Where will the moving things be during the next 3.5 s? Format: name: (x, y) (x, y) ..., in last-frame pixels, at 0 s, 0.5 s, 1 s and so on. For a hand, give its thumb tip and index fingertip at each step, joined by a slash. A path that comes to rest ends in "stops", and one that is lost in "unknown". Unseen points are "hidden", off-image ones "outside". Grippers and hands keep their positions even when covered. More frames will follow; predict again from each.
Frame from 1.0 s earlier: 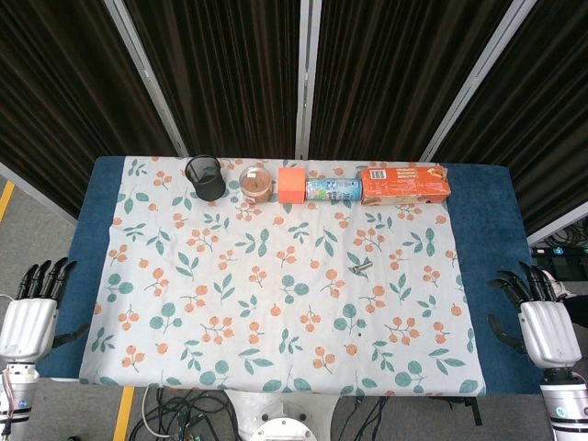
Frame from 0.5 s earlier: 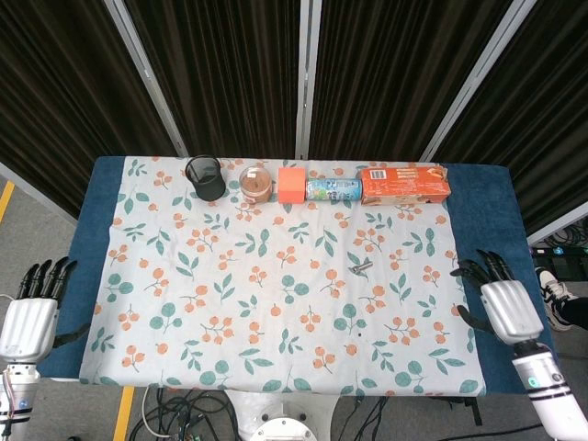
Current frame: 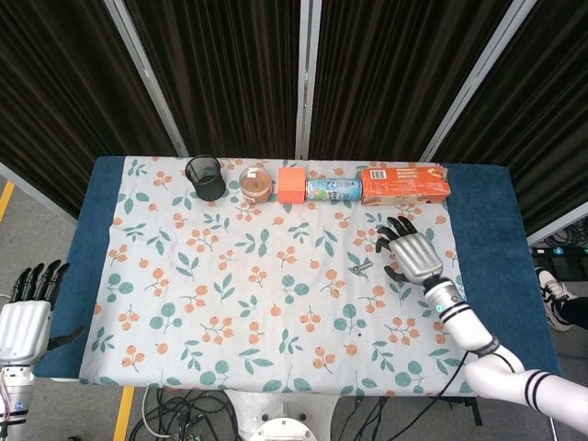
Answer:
small metal clip: (362, 267) (362, 267) (364, 266) (373, 264) hidden hidden hidden (391, 264)
right hand: (385, 267)/(378, 252) (373, 267)/(365, 256) (370, 266)/(365, 259) (379, 261)/(375, 255) (382, 258)/(377, 252) (380, 264)/(374, 258) (389, 266)/(377, 247) (404, 266)/(383, 228)

